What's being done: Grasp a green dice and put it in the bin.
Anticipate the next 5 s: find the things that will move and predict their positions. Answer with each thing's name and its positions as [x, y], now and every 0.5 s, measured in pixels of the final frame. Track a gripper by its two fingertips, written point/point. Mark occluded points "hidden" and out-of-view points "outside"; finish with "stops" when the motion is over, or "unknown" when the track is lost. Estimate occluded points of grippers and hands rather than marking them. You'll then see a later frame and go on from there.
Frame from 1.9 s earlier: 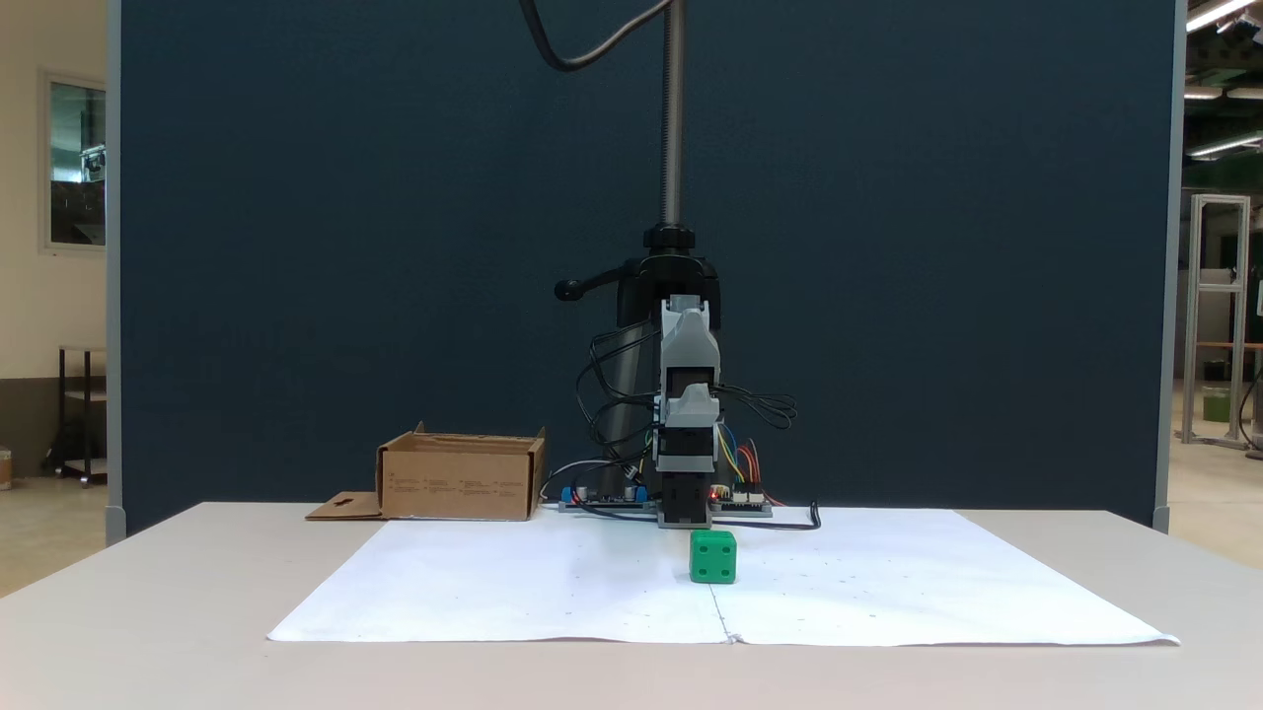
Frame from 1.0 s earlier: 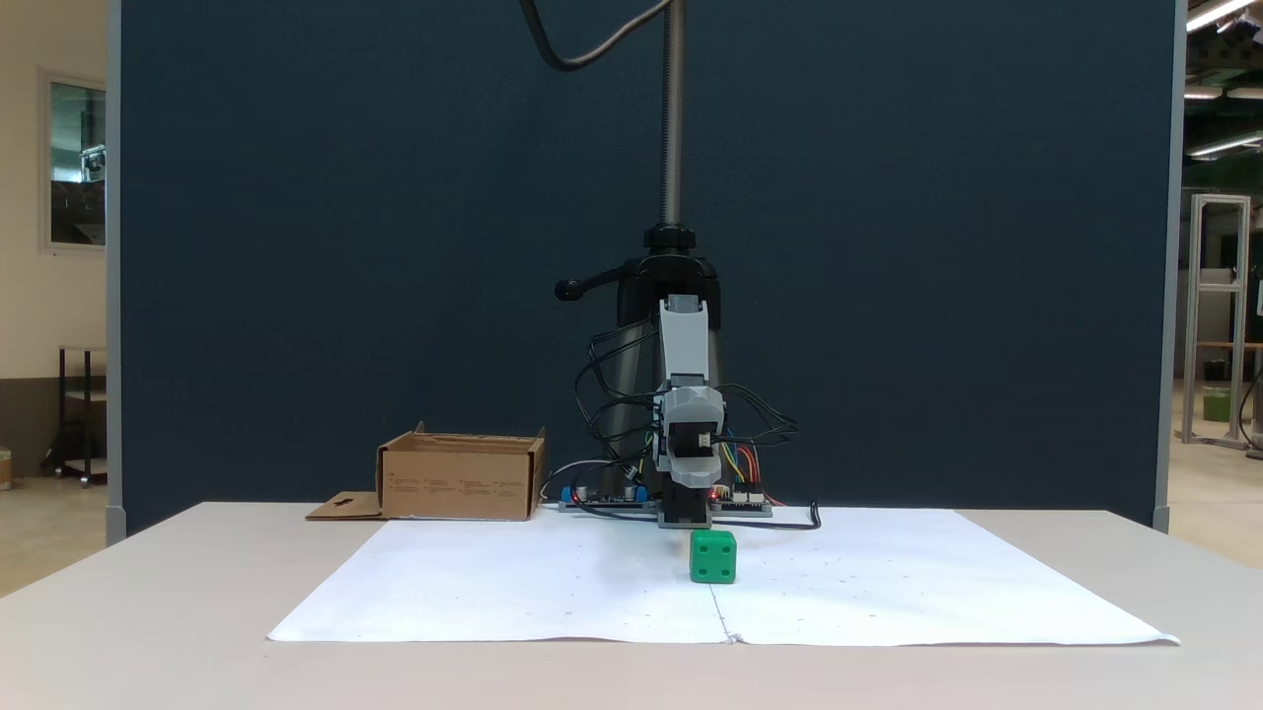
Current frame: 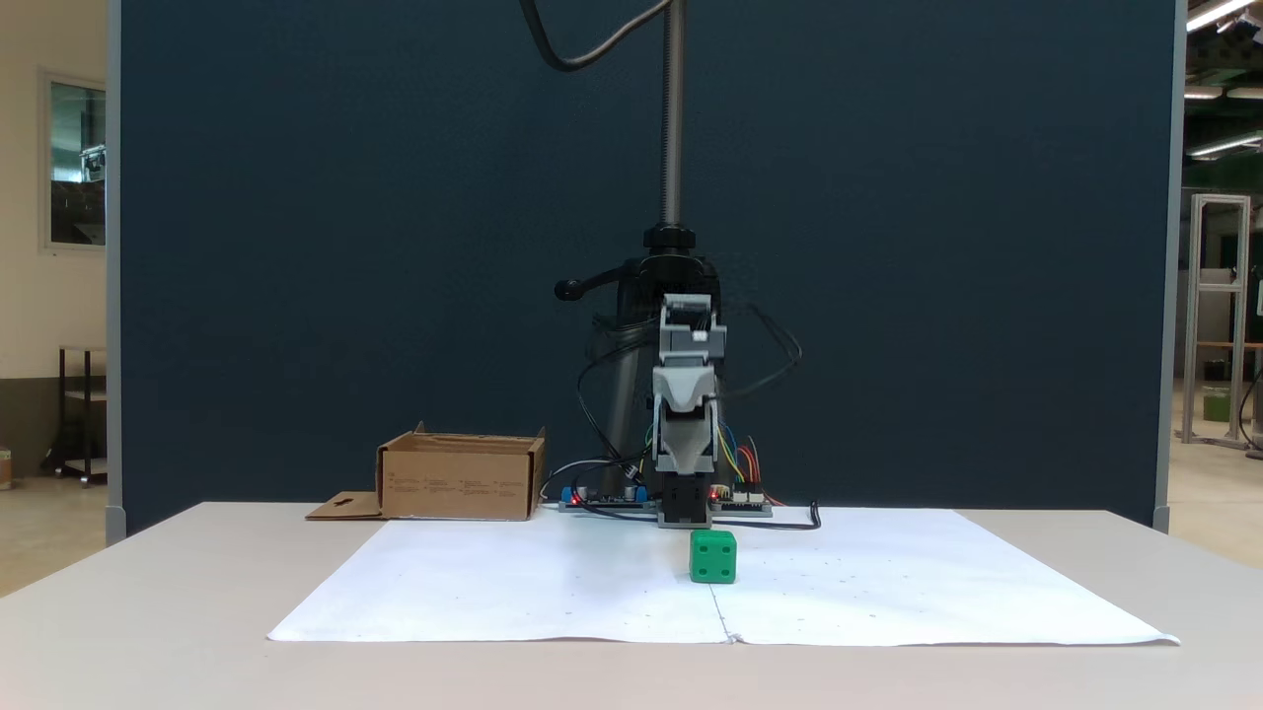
green dice: [712, 556] [712, 556] [712, 556] [712, 556] [712, 556] [712, 556] [712, 556] [712, 556] [712, 558] [712, 558] [631, 495]
gripper: [690, 302]/[688, 368] [726, 346]/[713, 397] [742, 405]/[723, 445] [752, 470]/[730, 497] [755, 506]/[732, 528] [760, 535]/[736, 555] [759, 559]/[735, 573] [756, 565]/[734, 578] [743, 573]/[729, 582] [742, 573]/[730, 582] [604, 449]/[606, 476]

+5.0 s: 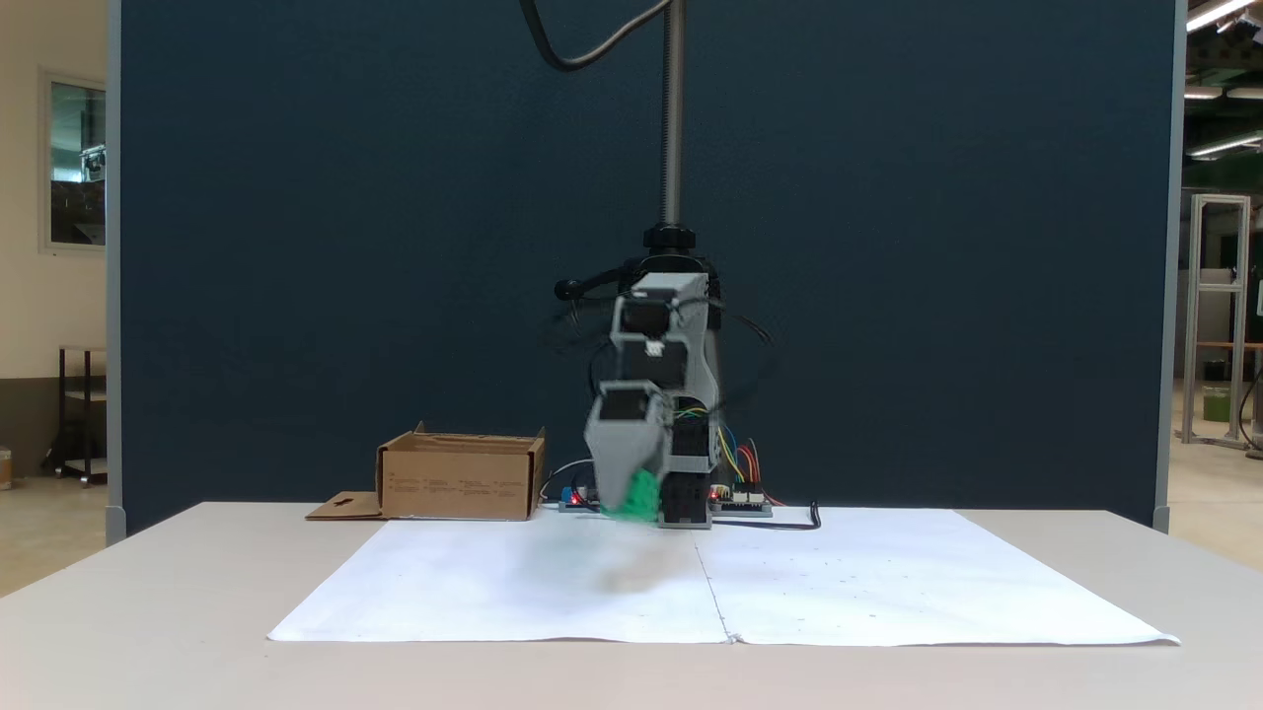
green dice: [631, 495] [541, 434] [450, 373] hidden hidden hidden hidden hidden hidden hidden hidden
gripper: [604, 449]/[606, 476] [399, 241]/[407, 274] [399, 280]/[406, 306] [399, 366]/[407, 386] [396, 358]/[407, 385] [378, 222]/[386, 263] [455, 162]/[465, 230] [640, 246]/[645, 317] [685, 395]/[687, 457] [699, 392]/[701, 456] [698, 346]/[701, 410]

